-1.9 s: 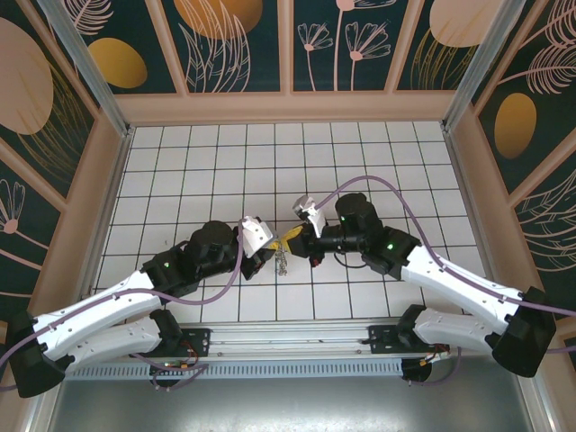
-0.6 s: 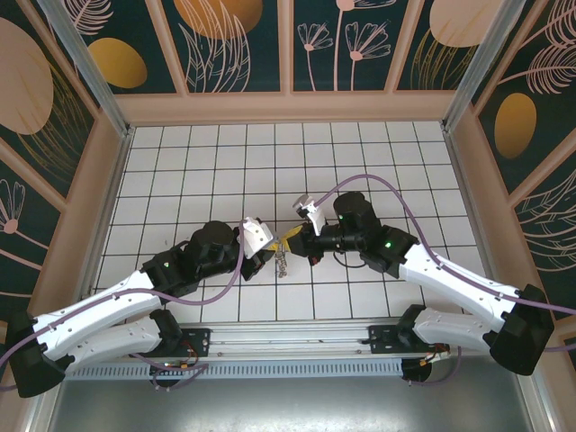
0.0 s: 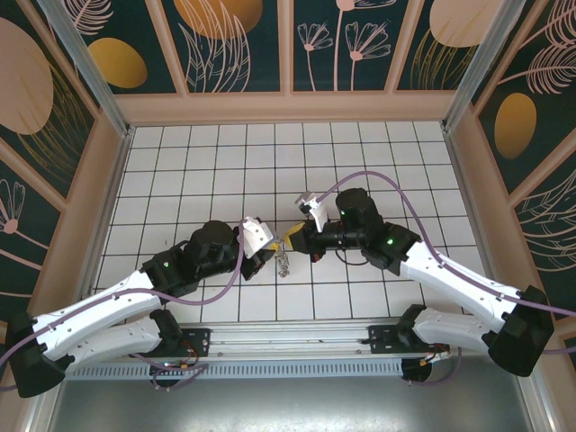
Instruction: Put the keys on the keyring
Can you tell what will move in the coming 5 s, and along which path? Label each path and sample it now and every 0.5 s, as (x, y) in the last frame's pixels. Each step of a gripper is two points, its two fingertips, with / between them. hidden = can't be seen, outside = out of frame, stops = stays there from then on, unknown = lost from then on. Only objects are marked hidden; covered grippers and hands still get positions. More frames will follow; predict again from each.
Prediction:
metal keyring holder plate with rings: (279, 257) (277, 256) (280, 255) (287, 266) (288, 265) (288, 262) (289, 259) (291, 264) (291, 267) (291, 267) (292, 260)
key with black tag: (287, 239) (285, 239) (285, 248) (291, 257) (292, 257) (292, 255) (292, 253) stops
robot's left gripper: (277, 244)/(277, 244) (275, 243)/(275, 243) (278, 240)/(278, 240) (285, 249)/(285, 249) (287, 252)/(287, 252) (287, 251)/(287, 251) (288, 252)/(288, 252) (288, 254)/(288, 254) (290, 254)/(290, 254) (291, 253)/(291, 253) (291, 246)/(292, 250)
robot's right gripper: (285, 237)/(285, 237) (283, 239)/(283, 239) (291, 238)/(298, 225) (294, 246)/(298, 231) (291, 251)/(292, 242) (289, 250)/(289, 249) (290, 251)/(290, 251) (289, 255)/(291, 247) (292, 258)/(294, 248) (293, 254)/(293, 254) (294, 249)/(294, 249)

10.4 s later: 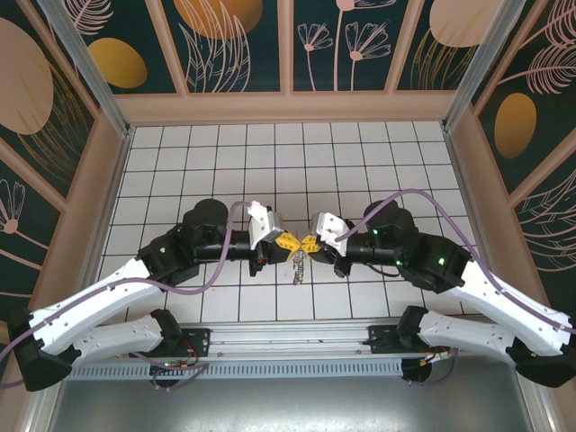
robot's right gripper: (303, 245)/(303, 245) (300, 244)/(302, 239) (302, 250)/(305, 238) (306, 250)/(307, 245) (317, 256)/(321, 242) (307, 258)/(309, 248) (308, 260)/(310, 246) (301, 254)/(302, 243) (302, 248)/(302, 248) (297, 244)/(297, 244) (296, 247)/(296, 247)

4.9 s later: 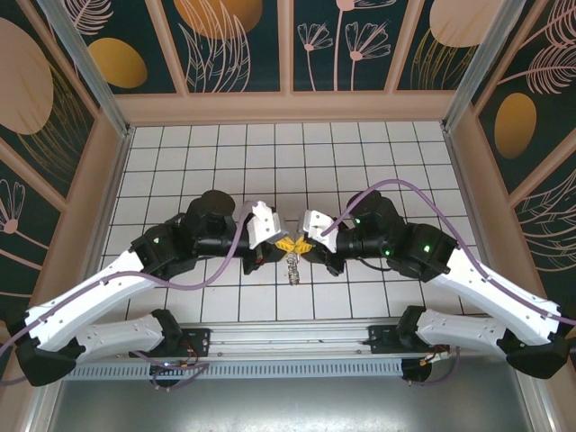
metal keyring holder plate with rings: (293, 255) (295, 260) (292, 259) (282, 261) (290, 260) (299, 259) (293, 259) (290, 260) (292, 261) (296, 259) (297, 262)
key with black tag: (299, 248) (301, 245) (302, 245) (301, 246) (302, 246) (302, 247) (307, 246) (306, 248) (308, 251) stops
robot's right gripper: (297, 248)/(297, 248) (298, 246)/(298, 243) (301, 246)/(301, 243) (297, 245)/(297, 245) (294, 248)/(294, 248) (300, 247)/(300, 247) (306, 241)/(306, 241) (307, 242)/(309, 232) (310, 249)/(315, 233) (304, 264)/(307, 246) (298, 264)/(301, 248)

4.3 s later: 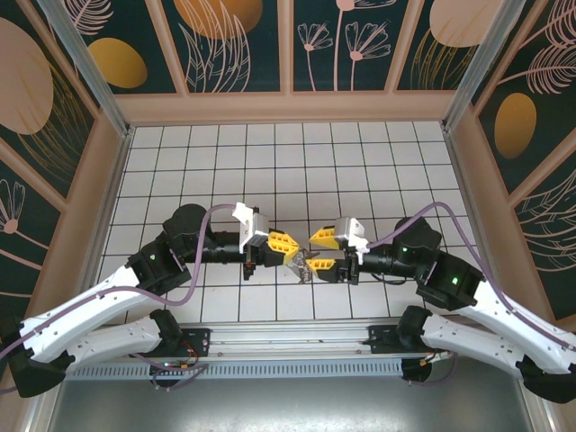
metal keyring holder plate with rings: (295, 258) (296, 261) (298, 264) (307, 251) (296, 240) (281, 218) (272, 192) (274, 194) (289, 217) (294, 227) (294, 228)
key with black tag: (311, 255) (310, 253) (309, 252) (315, 237) (310, 223) (296, 203) (281, 182) (287, 195) (310, 233) (317, 252) (318, 255)
robot's left gripper: (298, 248)/(298, 248) (299, 249)/(299, 249) (299, 248)/(299, 248) (297, 240)/(297, 240) (292, 242)/(292, 242) (275, 233)/(281, 242) (249, 222)/(267, 232) (243, 218)/(273, 232) (251, 217)/(280, 231) (257, 217)/(285, 232) (263, 209)/(293, 223)
robot's right gripper: (306, 261)/(310, 242) (301, 263)/(304, 246) (299, 258)/(299, 253) (310, 241)/(311, 241) (308, 228)/(309, 227) (293, 208)/(293, 208) (275, 172)/(275, 172) (281, 187)/(281, 186) (308, 230)/(308, 230) (317, 253)/(324, 250) (322, 224)/(352, 215)

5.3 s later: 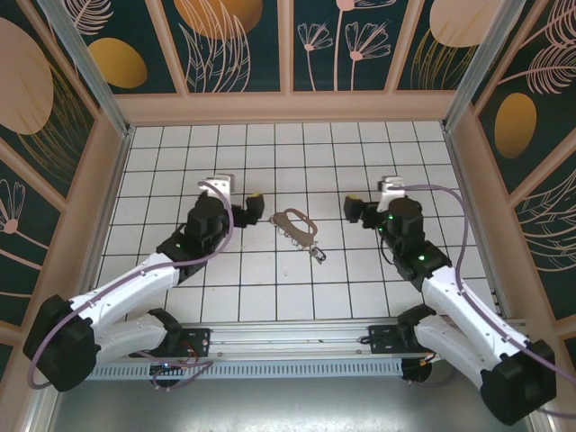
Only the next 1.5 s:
robot's left gripper: (225, 191)/(258, 194) (179, 202)/(211, 197) (152, 202)/(184, 192) (150, 205)/(182, 198)
robot's right gripper: (351, 196)/(384, 194) (401, 196)/(430, 205) (395, 202)/(424, 207) (393, 192)/(423, 197)

